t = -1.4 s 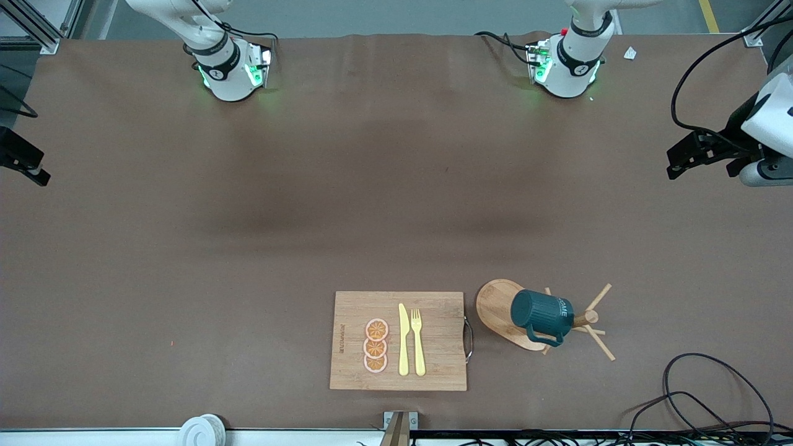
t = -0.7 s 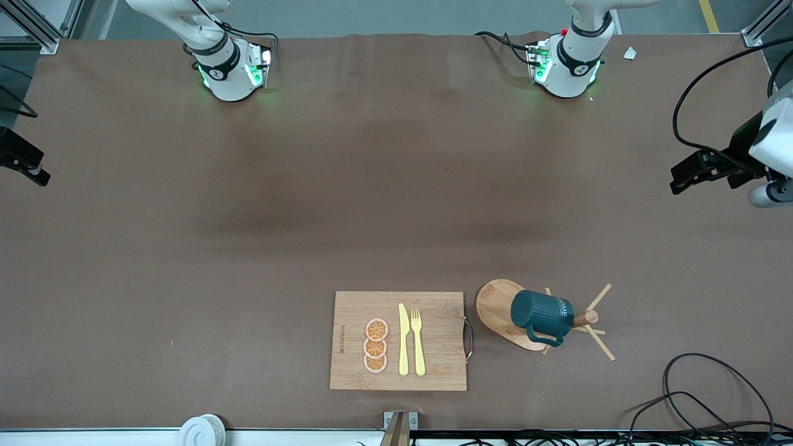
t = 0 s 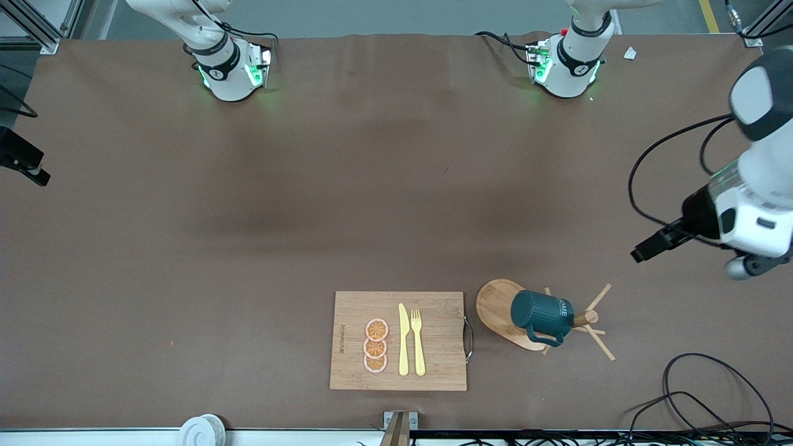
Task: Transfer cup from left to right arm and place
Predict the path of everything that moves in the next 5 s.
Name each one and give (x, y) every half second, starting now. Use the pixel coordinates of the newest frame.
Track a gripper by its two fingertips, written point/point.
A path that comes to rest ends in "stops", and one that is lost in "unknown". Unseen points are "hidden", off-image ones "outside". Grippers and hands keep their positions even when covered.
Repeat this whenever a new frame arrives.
dark teal cup: (541, 315) (541, 315) (541, 315) (541, 314) (539, 314) (535, 315) (509, 305) (466, 288) (418, 266) (402, 254) (387, 239)
robot's left gripper: (637, 257)/(672, 238) (587, 303)/(603, 269) (558, 322)/(559, 282) (547, 326)/(544, 285) (545, 333)/(539, 294) (542, 332)/(537, 298) (517, 326)/(514, 292) (452, 292)/(463, 264) (399, 267)/(424, 250) (381, 260)/(409, 251) (374, 242)/(402, 237)

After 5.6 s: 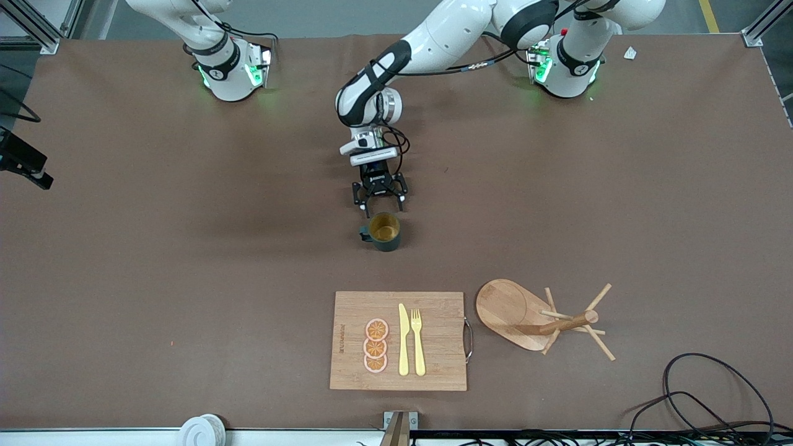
dark teal cup: (383, 232) (383, 232) (383, 232) (383, 232) (383, 232) (383, 232) (383, 232) (383, 232) (353, 249) (244, 279) (179, 293)
robot's left gripper: (369, 217)/(400, 211) (357, 189)/(384, 175) (358, 182)/(388, 164) (439, 213)/(478, 190) (587, 238)/(633, 218) (695, 207)/(753, 196) (697, 167)/(755, 166) (665, 141)/(720, 141) (667, 144)/(722, 143) (668, 148)/(724, 147) (670, 150)/(725, 149)
robot's right gripper: outside/(46, 185) outside/(49, 186) (73, 220)/(123, 214) (144, 246)/(187, 243) (265, 238)/(301, 248) (366, 225)/(396, 241) (384, 223)/(413, 237) (389, 236)/(399, 239) (373, 245)/(375, 246) (247, 286)/(249, 286) (171, 298)/(173, 298)

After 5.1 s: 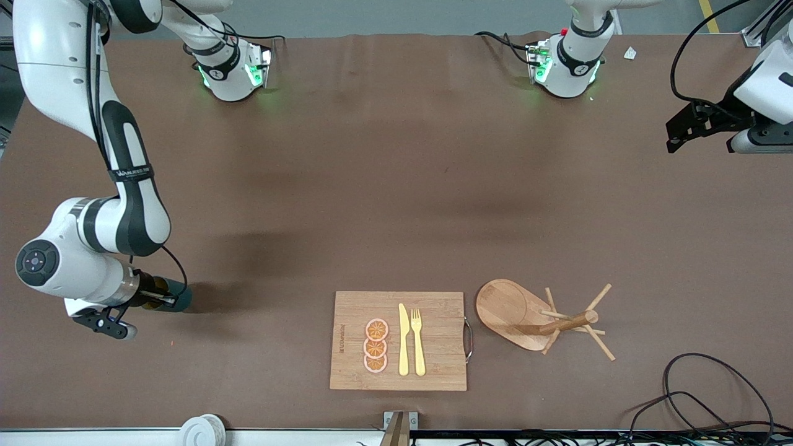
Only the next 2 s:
robot's right gripper: (169, 300)/(171, 301) (158, 305)/(169, 309) (92, 283)/(134, 288) (46, 196)/(97, 195) (22, 178)/(77, 175)

